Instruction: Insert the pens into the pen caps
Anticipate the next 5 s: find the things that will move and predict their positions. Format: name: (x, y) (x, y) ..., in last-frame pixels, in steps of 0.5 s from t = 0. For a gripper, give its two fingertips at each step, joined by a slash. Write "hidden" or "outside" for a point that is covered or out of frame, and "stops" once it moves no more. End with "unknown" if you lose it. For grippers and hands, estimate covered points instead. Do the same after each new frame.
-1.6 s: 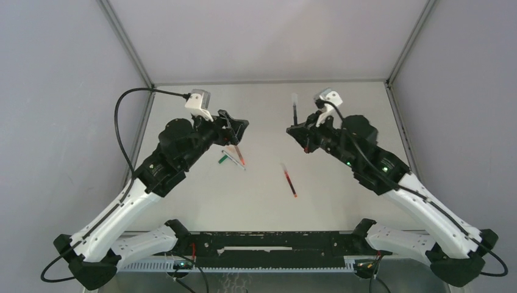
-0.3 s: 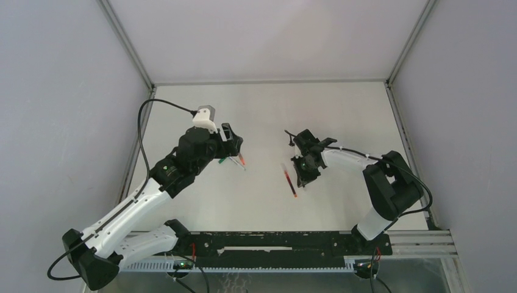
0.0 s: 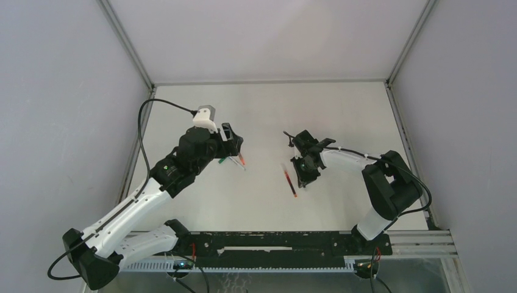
robot's left gripper: (223, 139)/(241, 138) (223, 139)/(241, 138) (223, 146)/(241, 144) (224, 146)/(239, 144) (237, 145)/(248, 144) (239, 150)/(248, 149) (240, 151)/(249, 149) (233, 149)/(242, 147) (230, 154)/(238, 153) (230, 160)/(237, 159) (229, 159)/(235, 158)
robot's right gripper: (300, 186)/(301, 185) (299, 186)/(302, 185) (294, 166)/(299, 164) (290, 165)/(294, 163) (296, 169)/(298, 168) stops

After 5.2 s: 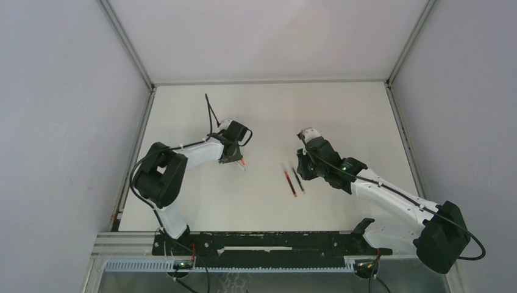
white marker pen: (233, 160) (231, 162) (229, 162) (232, 160) (243, 149) (254, 143) (266, 162) (266, 172) (266, 174) (266, 174) (270, 161)
robot's left gripper: (229, 159)/(234, 158) (227, 161)/(231, 160) (227, 161)/(229, 161) (225, 162)/(226, 162) (228, 149)/(229, 148) (257, 142)/(258, 142) (269, 161)/(269, 161) (270, 169)/(270, 170) (271, 172)/(271, 172) (271, 172)/(271, 172) (247, 131)/(256, 137)
robot's right gripper: (299, 170)/(301, 169) (298, 171)/(300, 170) (298, 171)/(299, 170) (298, 171)/(299, 170) (296, 169)/(298, 168) (287, 148)/(292, 143) (281, 174)/(281, 161) (280, 173)/(276, 159) (274, 171)/(270, 162) (271, 168)/(271, 168) (276, 167)/(276, 167)

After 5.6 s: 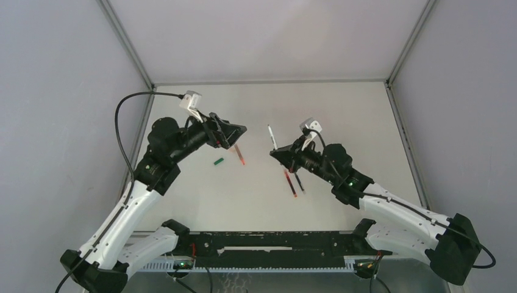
white marker pen: (275, 146) (268, 142) (262, 139) (262, 138) (263, 142) (268, 145) (276, 148) (283, 151) stops
robot's left gripper: (230, 122)/(245, 127) (248, 122)/(258, 129) (262, 128)/(267, 131) (264, 128)/(264, 128) (269, 134)/(269, 134) (260, 132)/(266, 135) (219, 146)/(235, 146) (214, 153)/(229, 156) (214, 158)/(225, 161) (220, 159)/(224, 160) (216, 162)/(224, 163)
robot's right gripper: (273, 151)/(273, 151) (261, 144)/(261, 144) (257, 147)/(257, 147) (257, 145)/(257, 145) (257, 143)/(259, 142) (260, 144)/(260, 144) (272, 147)/(272, 147) (278, 150)/(278, 150) stops

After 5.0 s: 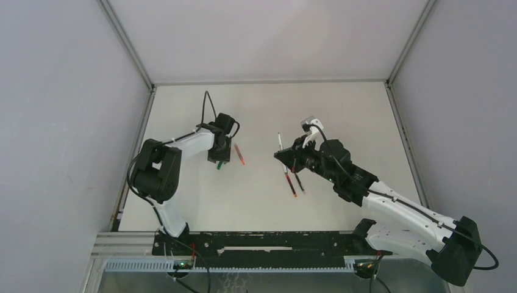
white marker pen: (282, 153) (282, 154) (282, 154) (283, 146) (277, 143) (263, 147) stops
green pen cap: (220, 164) (220, 165) (221, 167) (231, 135) (241, 113) (250, 113) (253, 117) (256, 119) stops
robot's left gripper: (217, 162)/(224, 162) (220, 164)/(224, 164) (223, 166)/(223, 166) (229, 131)/(230, 131) (243, 107)/(243, 108) (252, 111)/(252, 112) (256, 114)/(256, 115) (257, 116)/(257, 117) stops
robot's right gripper: (278, 153)/(278, 153) (277, 153)/(277, 153) (277, 153)/(277, 153) (279, 145)/(279, 145) (270, 142)/(270, 142) (253, 147)/(253, 147) stops

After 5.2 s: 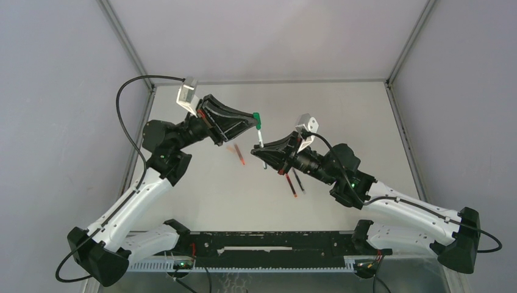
robot's left gripper: (258, 118)/(258, 119) (257, 117)/(257, 118) (259, 117)/(259, 118) (260, 119)/(260, 120) (262, 121)/(262, 121) (265, 122)/(265, 123) (268, 122)/(267, 128) (265, 115)/(267, 125) (265, 114)/(269, 126) (267, 119)/(270, 125) (267, 118)/(270, 124)
robot's right gripper: (253, 149)/(253, 149) (254, 150)/(254, 150) (255, 149)/(255, 149) (255, 149)/(255, 149) (255, 147)/(255, 147) (258, 144)/(258, 144) stops

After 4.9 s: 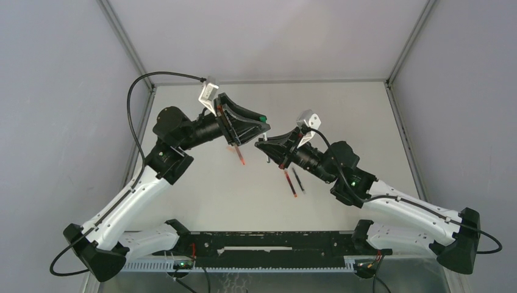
white marker pen: (266, 142) (266, 142) (267, 142) (269, 139) (273, 137) (277, 135) (279, 130) (278, 122) (276, 113) (294, 123) (305, 127)
green pen cap: (263, 124) (263, 124) (264, 123) (266, 121) (270, 119) (275, 117) (276, 113) (274, 105) (272, 96) (290, 106) (303, 111)
robot's left gripper: (267, 118)/(270, 125) (269, 120)/(271, 125) (270, 121)/(271, 122) (272, 119)/(273, 120) (279, 117)/(279, 118) (281, 116)/(282, 116) (285, 114)/(286, 115) (285, 105)/(285, 105) (282, 98)/(283, 99) (292, 115)/(294, 119) (280, 116)/(288, 126)
robot's right gripper: (258, 141)/(258, 141) (258, 141)/(258, 141) (259, 140)/(259, 140) (261, 137)/(261, 137) (268, 133)/(268, 133) (271, 131)/(271, 131) (275, 126)/(275, 126) (273, 114)/(273, 114) (269, 105)/(269, 105) (285, 127)/(285, 127) (302, 123)/(302, 123)

